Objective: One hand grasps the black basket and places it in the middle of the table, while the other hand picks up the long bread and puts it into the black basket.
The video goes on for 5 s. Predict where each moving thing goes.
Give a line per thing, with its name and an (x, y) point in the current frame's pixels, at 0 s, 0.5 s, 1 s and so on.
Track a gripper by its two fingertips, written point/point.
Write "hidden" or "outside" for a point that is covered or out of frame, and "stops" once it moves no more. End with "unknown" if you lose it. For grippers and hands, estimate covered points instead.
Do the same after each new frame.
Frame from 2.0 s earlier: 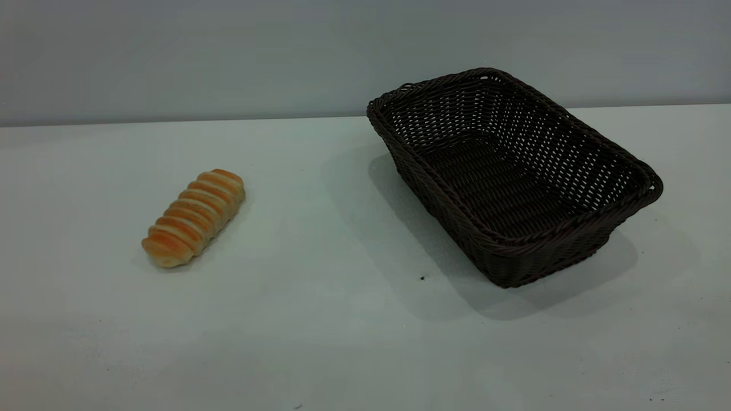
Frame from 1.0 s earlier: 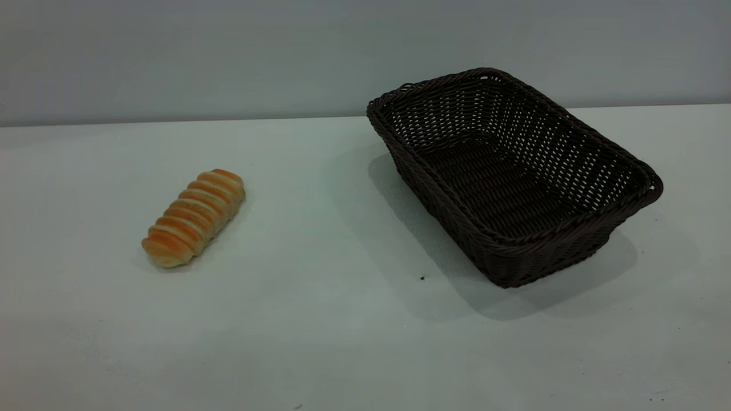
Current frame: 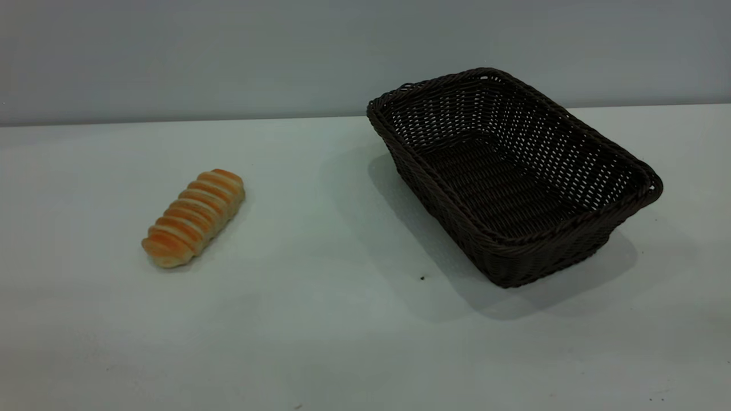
black wicker basket: (513, 177) (513, 177) (513, 177) (513, 177) (513, 177) (503, 178) (449, 189) (387, 223) (360, 256) stops
robot's right gripper: outside outside (670, 192)/(712, 210) (622, 183)/(658, 209) (591, 202)/(627, 226) (582, 216)/(611, 237) (578, 207)/(586, 214) (508, 175)/(516, 179) (483, 237)/(492, 239) (471, 209)/(502, 219) (628, 62)/(665, 75)

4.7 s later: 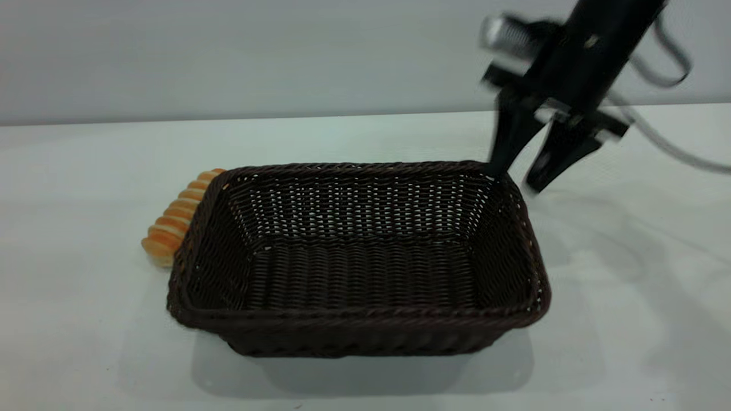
long ridged bread: (194, 218) (194, 218) (194, 218) (194, 218) (194, 218) (194, 218) (186, 189) (182, 150) (244, 165) (312, 237) (318, 252)
robot's left gripper: outside outside outside (36, 182)/(72, 204) (142, 192)/(165, 216) (165, 202)/(177, 232) (177, 229)/(184, 245) (166, 146)/(169, 148) (244, 178)/(247, 182) (285, 182)/(313, 216) (36, 9)/(101, 34)
robot's right gripper: (493, 176)/(528, 188) (684, 15)/(723, 22) outside outside outside outside outside outside outside outside outside

